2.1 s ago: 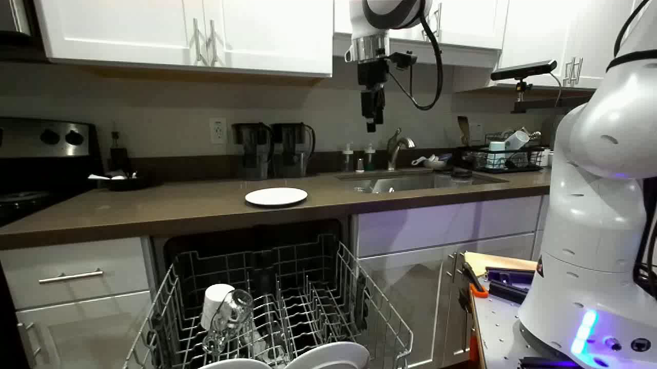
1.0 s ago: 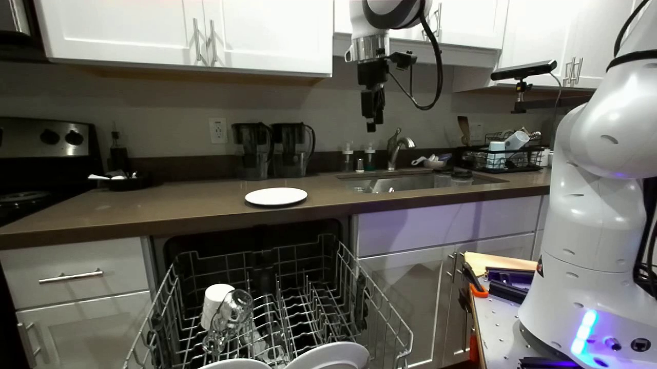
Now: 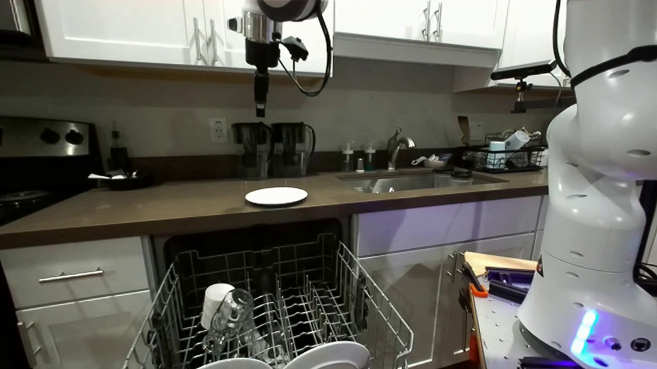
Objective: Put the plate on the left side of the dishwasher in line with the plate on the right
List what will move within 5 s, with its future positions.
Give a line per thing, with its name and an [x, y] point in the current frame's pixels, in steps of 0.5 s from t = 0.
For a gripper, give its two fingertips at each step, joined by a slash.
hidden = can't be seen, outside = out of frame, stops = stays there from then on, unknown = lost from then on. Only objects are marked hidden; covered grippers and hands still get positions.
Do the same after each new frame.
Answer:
gripper: [263, 105]/[261, 117] [238, 119]/[236, 131] [198, 172]/[195, 187] [175, 235]/[162, 253] [175, 244]/[163, 263] [178, 285]/[167, 313] [199, 332]/outside [209, 345]/outside [200, 366]/outside outside outside

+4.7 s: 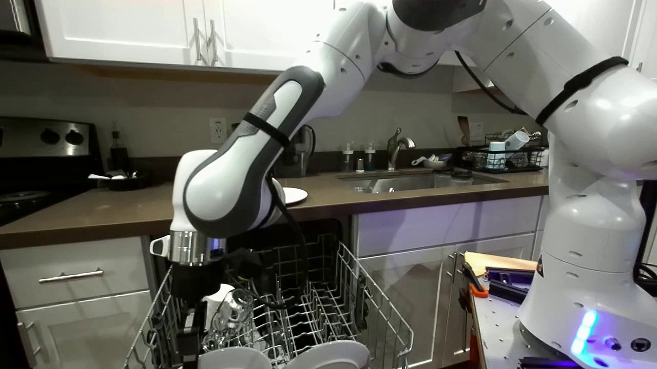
white plate: [217, 368] [220, 368] [225, 361] [230, 352] [250, 340] [270, 326] [285, 313] [299, 311] [313, 319] [320, 327] [319, 335]
gripper: outside [197, 365]/[196, 367] [197, 344]/[197, 346] [209, 332]/[209, 333] [230, 318]/[230, 320] [249, 305]/[249, 306] [265, 287]/[265, 289] [281, 289]/[281, 290] [297, 300]/[296, 302] [301, 308]/[301, 309] [305, 316]/[305, 318]

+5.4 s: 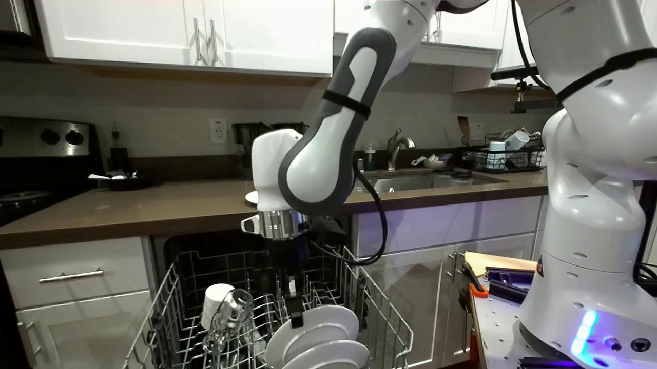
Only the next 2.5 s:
white plate: [312, 341] [303, 357] [303, 357] [309, 365] [312, 365] [316, 366]
gripper: [298, 324]/[298, 326] [287, 341]/[288, 343] [288, 341]/[288, 343] [295, 345]/[297, 359] [292, 326]/[297, 353] [291, 294]/[296, 322]

